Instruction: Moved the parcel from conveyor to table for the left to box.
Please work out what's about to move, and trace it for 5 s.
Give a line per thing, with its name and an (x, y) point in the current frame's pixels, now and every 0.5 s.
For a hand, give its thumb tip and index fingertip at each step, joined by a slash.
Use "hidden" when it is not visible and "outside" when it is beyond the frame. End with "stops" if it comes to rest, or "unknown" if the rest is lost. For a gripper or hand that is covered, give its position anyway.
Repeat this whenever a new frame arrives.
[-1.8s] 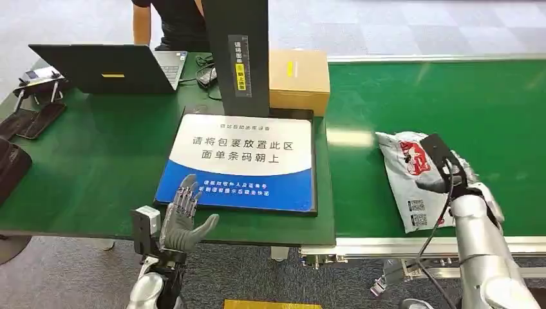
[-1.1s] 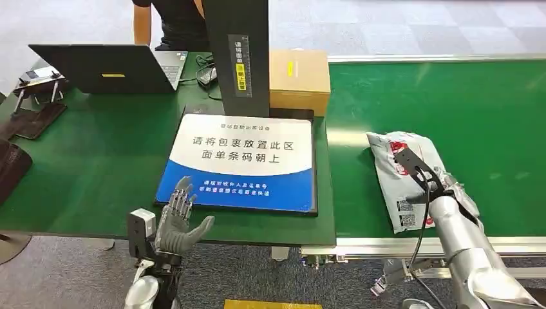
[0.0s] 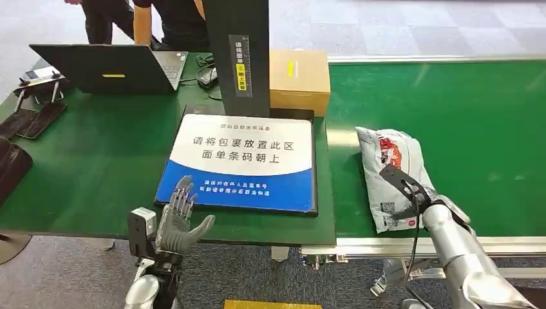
white plastic parcel with red logo: (397, 179) (391, 178) (387, 177) (391, 178) (403, 176) (415, 173) (424, 170) (429, 161) (418, 158) (369, 154) (327, 148)
right robot hand: (392, 216)/(421, 186) (386, 216)/(414, 187) (387, 210)/(404, 186) (391, 206)/(408, 187) (403, 201)/(420, 182) (415, 195)/(433, 178) (427, 188)/(447, 166) (433, 181)/(455, 159) (423, 179)/(443, 157) (379, 175)/(391, 150) (344, 171)/(348, 145)

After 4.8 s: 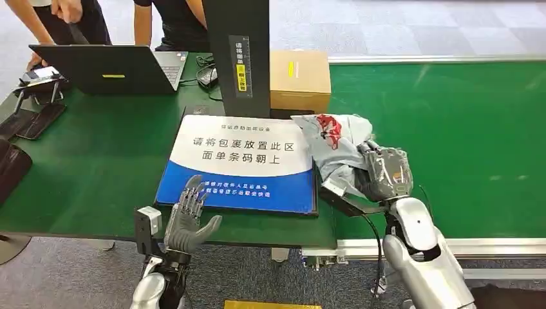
white plastic parcel with red logo: (340, 152) (316, 146) (286, 161) (275, 174) (296, 161) (290, 161) (285, 159) (278, 157) (261, 159) (250, 161) (253, 162)
left robot hand: (219, 217)/(200, 176) (219, 217)/(198, 176) (219, 217)/(199, 177) (219, 216)/(199, 177) (219, 219)/(199, 179) (221, 219)/(201, 179) (222, 219)/(203, 179) (224, 220)/(205, 180) (229, 221)/(211, 179) stops
right robot hand: (353, 172)/(359, 146) (337, 172)/(336, 146) (318, 187)/(311, 162) (306, 207)/(310, 184) (328, 187)/(331, 163) (324, 183)/(327, 158) (320, 178)/(322, 153) (312, 176)/(313, 151) (298, 177)/(297, 151) (288, 175)/(286, 143) (287, 174)/(291, 130)

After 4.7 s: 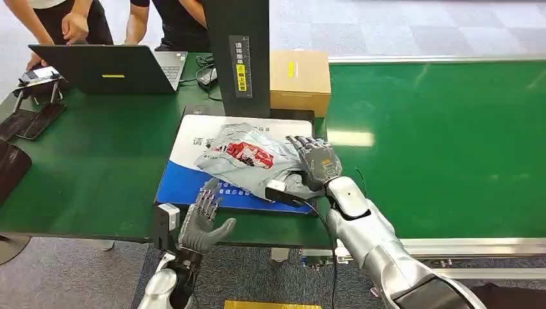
white plastic parcel with red logo: (253, 161) (253, 162) (252, 160) (271, 177) (276, 180) stops
left robot hand: (234, 219)/(217, 178) (231, 218)/(214, 178) (227, 219)/(208, 179) (225, 218)/(205, 179) (225, 219)/(204, 181) (219, 215)/(196, 178) (215, 213)/(192, 176) (215, 212)/(186, 173) (219, 209)/(185, 166) (229, 201)/(193, 154) (240, 195)/(218, 149)
right robot hand: (289, 175)/(288, 137) (286, 174)/(293, 126) (284, 169)/(305, 109) (315, 170)/(344, 118) (338, 176)/(373, 133) (364, 183)/(413, 138) (371, 189)/(421, 145) (365, 201)/(404, 158) (363, 203)/(402, 162) (360, 204)/(397, 165) (354, 197)/(390, 158)

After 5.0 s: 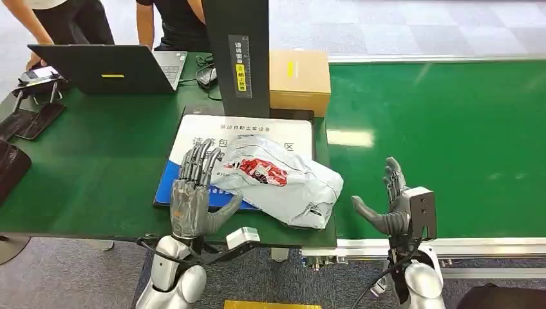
white plastic parcel with red logo: (276, 180) (276, 180) (276, 179) (275, 177) (270, 175) (254, 169) (201, 158) (149, 148) (104, 154) (63, 172) (53, 177)
white plastic parcel with thin red stripe: hidden hidden hidden hidden (544, 140) (542, 144) (541, 149) (540, 154) (538, 158) (537, 162) (534, 166)
left robot hand: (240, 195)/(218, 149) (263, 204)/(265, 154) (264, 197)/(262, 152) (263, 190)/(258, 152) (255, 182)/(249, 160) (243, 177)/(234, 158) (193, 166)/(179, 148) (142, 155)/(124, 139) (102, 160)/(81, 150) (68, 178)/(46, 175) (56, 184)/(29, 179)
right robot hand: (354, 197)/(390, 158) (345, 198)/(377, 158) (346, 201)/(378, 162) (347, 203)/(379, 166) (348, 203)/(381, 167) (348, 202)/(381, 165) (349, 203)/(383, 168) (351, 205)/(385, 171) (352, 208)/(386, 174) stops

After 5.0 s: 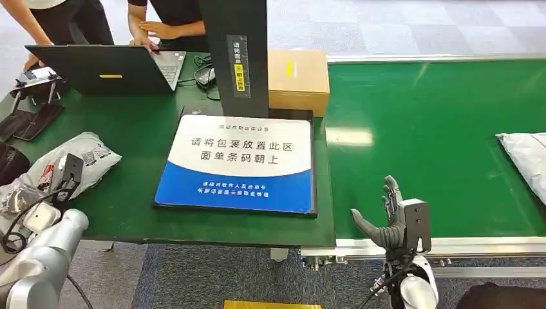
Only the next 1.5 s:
white plastic parcel with red logo: (53, 177) (70, 166) stops
white plastic parcel with thin red stripe: (534, 166) (531, 172) (529, 175) (527, 177)
left robot hand: (56, 184)/(29, 179) (98, 172)/(66, 152) (131, 167)/(98, 143) (151, 164)/(118, 137)

